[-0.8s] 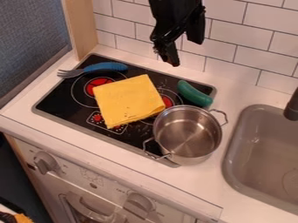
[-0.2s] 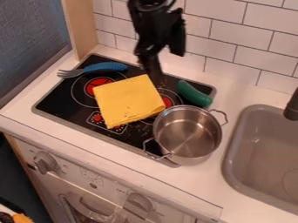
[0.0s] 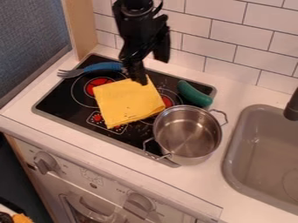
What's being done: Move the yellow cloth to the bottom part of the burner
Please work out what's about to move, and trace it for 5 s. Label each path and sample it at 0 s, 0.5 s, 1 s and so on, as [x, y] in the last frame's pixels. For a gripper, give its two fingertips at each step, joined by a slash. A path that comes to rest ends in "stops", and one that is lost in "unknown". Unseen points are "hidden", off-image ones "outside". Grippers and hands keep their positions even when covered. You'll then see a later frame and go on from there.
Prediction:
yellow cloth: [128, 100] [128, 100] [128, 100] [126, 101] [117, 103] [103, 101] [85, 97] [70, 94] [63, 96] [57, 98] [53, 99]
black robot gripper: [143, 84]/[163, 61] [124, 98]/[142, 76] [127, 110]/[142, 89] [123, 114]/[136, 92] [112, 116]/[122, 93] [96, 113]/[104, 91] [77, 109]/[82, 87] [60, 105]/[63, 83] [52, 104]/[55, 82] [44, 103]/[46, 80] [39, 102]/[41, 79]

